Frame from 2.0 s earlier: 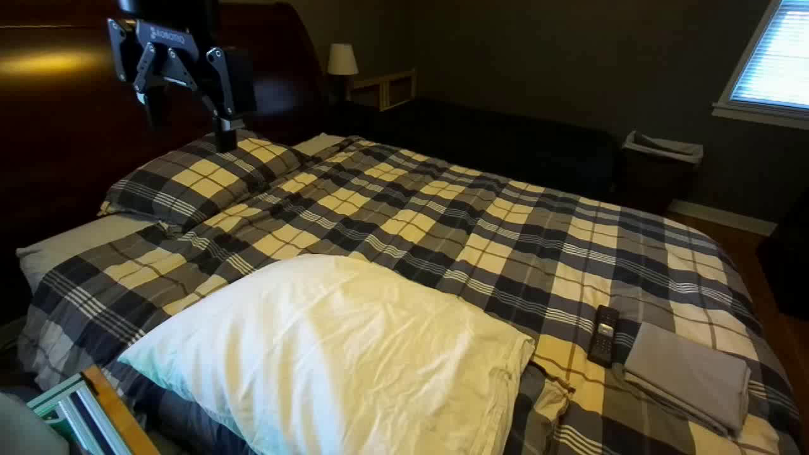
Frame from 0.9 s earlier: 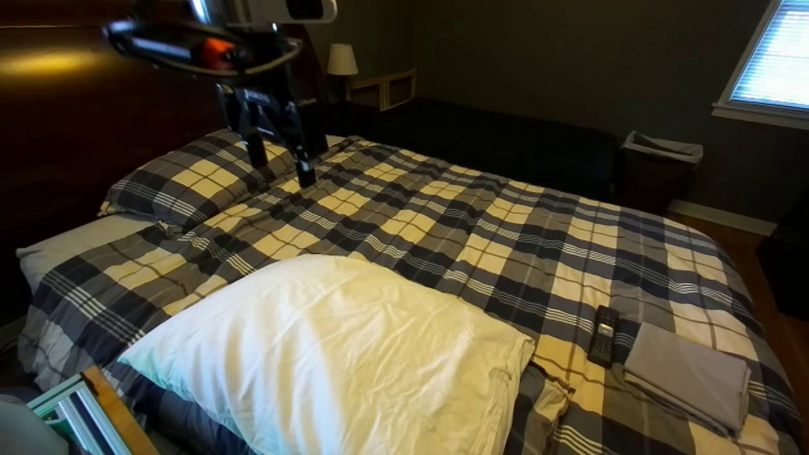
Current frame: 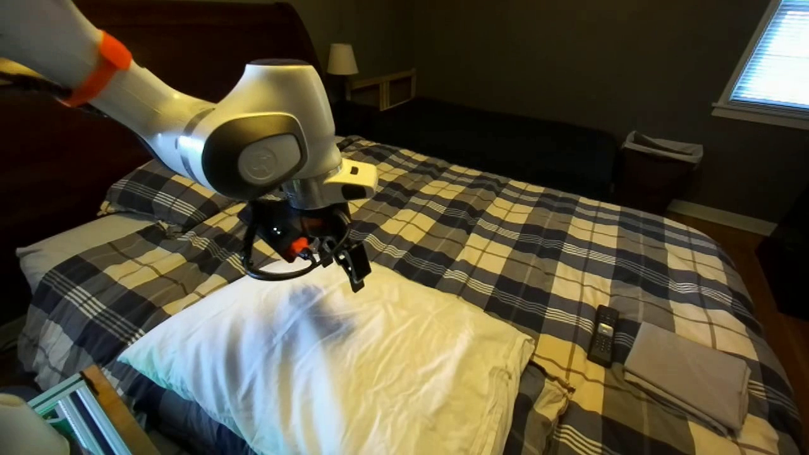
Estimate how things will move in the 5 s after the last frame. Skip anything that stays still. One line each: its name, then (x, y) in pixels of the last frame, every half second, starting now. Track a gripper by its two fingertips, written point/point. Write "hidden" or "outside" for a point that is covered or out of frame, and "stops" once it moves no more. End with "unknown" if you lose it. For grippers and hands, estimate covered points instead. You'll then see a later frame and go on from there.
white pillow: (344, 359) (344, 359) (345, 361) (345, 360) (346, 358) (362, 350) (406, 327) (430, 311) (427, 315) (424, 281) (437, 249)
gripper: (358, 288)/(329, 266) (371, 329)/(346, 304) (372, 340)/(355, 321) (371, 331)/(367, 327) (374, 320)/(372, 317) (379, 286)/(376, 283) (397, 245)/(395, 243) (412, 222)/(409, 219) (411, 228)/(408, 226) (412, 213)/(410, 210) (425, 191)/(423, 188)

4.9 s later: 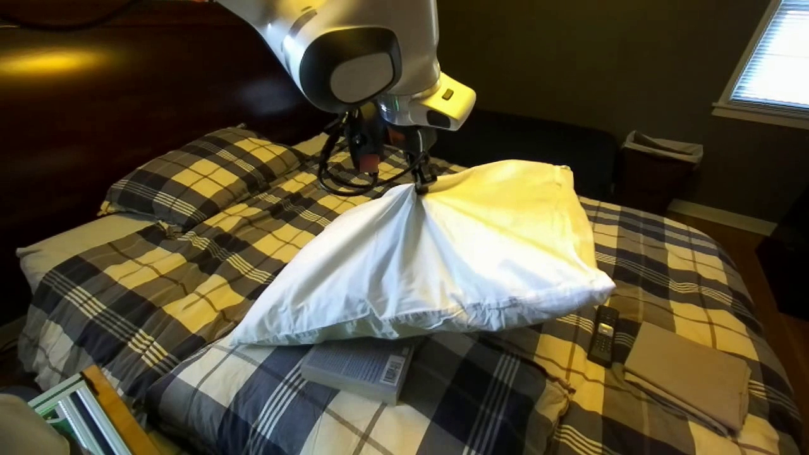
white pillow: (435, 253) (453, 227) (465, 228) (475, 233) (481, 243) (485, 273) (487, 306) stops
gripper: (422, 193)/(421, 190) (439, 174)/(438, 171) (450, 172)/(449, 169) (457, 184)/(455, 181) (464, 191)/(462, 188) (470, 206)/(468, 203) (491, 202)/(479, 184) (484, 218)/(463, 193) (459, 251)/(438, 229) (432, 275)/(412, 255) (417, 282)/(397, 262)

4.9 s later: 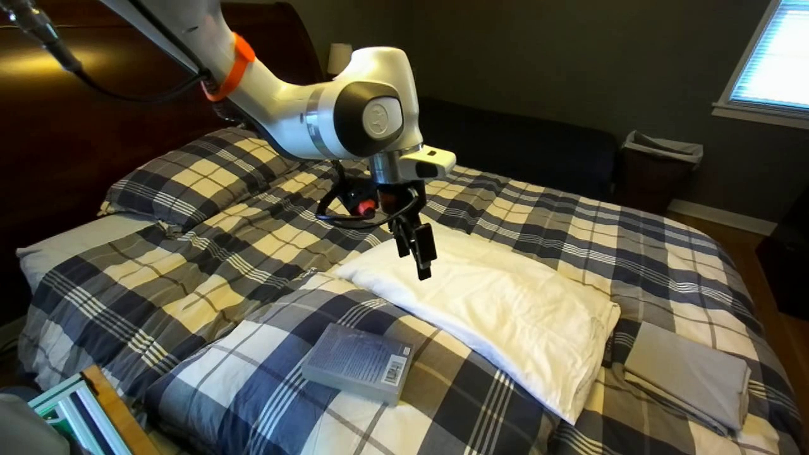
grey paperback book: (358, 363) (358, 363) (358, 363) (358, 364) (358, 371) (365, 387) (379, 399) (407, 385) (438, 374) (467, 370) (517, 387)
gripper: (426, 277)/(406, 257) (390, 298)/(370, 281) (369, 331)/(350, 313) (366, 343)/(345, 327) (369, 358)/(346, 346) (368, 373)/(350, 366) (380, 377)/(371, 376) (409, 362)/(400, 362) (458, 344)/(448, 343) (459, 343)/(450, 342) (512, 360)/(500, 359)

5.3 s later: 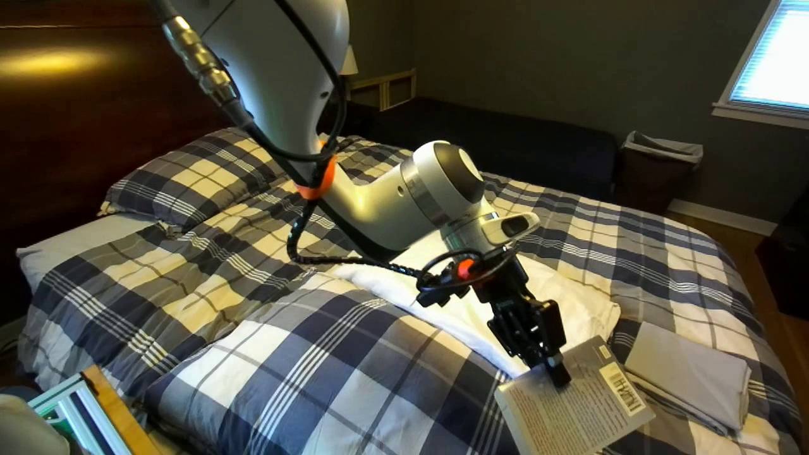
grey paperback book: (573, 404) (618, 436) hidden hidden hidden hidden hidden hidden hidden hidden hidden
gripper: (565, 381)/(550, 380) (606, 416)/(587, 412) outside outside outside outside outside/(622, 423) (576, 341)/(544, 311) (510, 294)/(488, 271) (497, 280)/(481, 260) (504, 287)/(490, 267)

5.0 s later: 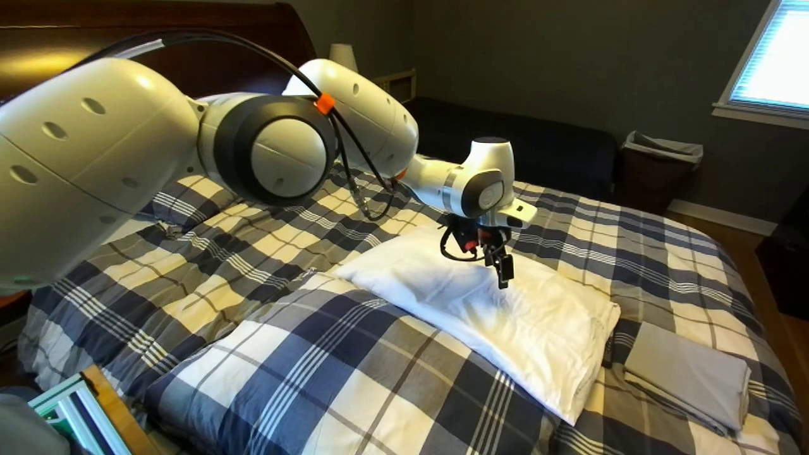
white pillow: (487, 306) (487, 305) (487, 304) (487, 302) (488, 303) (509, 303) (522, 300) (527, 296) (532, 292) (513, 315) (491, 350)
gripper: (504, 287)/(490, 267) (497, 289)/(484, 269) (486, 302)/(478, 290) (486, 295)/(485, 293) (489, 288)/(488, 287) (501, 265)/(500, 264) (517, 241)/(516, 240) (510, 224)/(509, 223) (498, 226)/(496, 225) (464, 240)/(463, 239) (434, 260)/(432, 259)

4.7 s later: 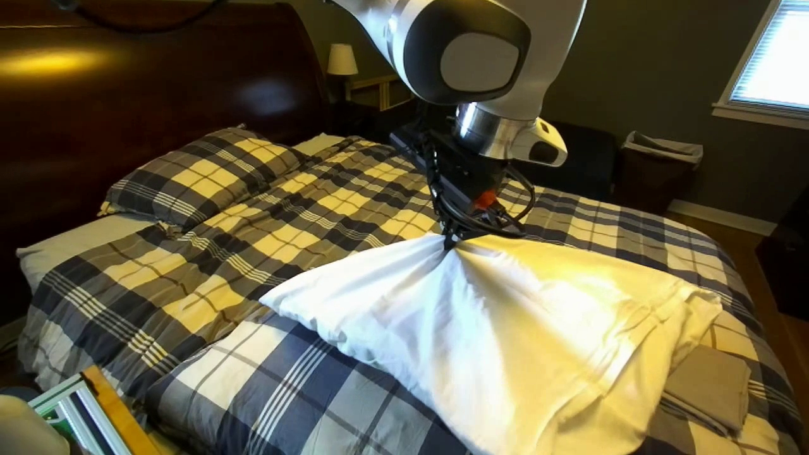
white pillow: (499, 331) (484, 366) (463, 388) (460, 392) (457, 395) (451, 397) (429, 391) (408, 385) (398, 382) stops
gripper: (448, 248)/(447, 247) (423, 270)/(421, 269) (421, 293)/(419, 292) (424, 303)/(421, 302) (416, 312)/(413, 311) (409, 314)/(406, 313) (426, 299)/(392, 294) (444, 284)/(381, 268) (445, 282)/(387, 259) (411, 265)/(372, 245) (378, 268)/(350, 257)

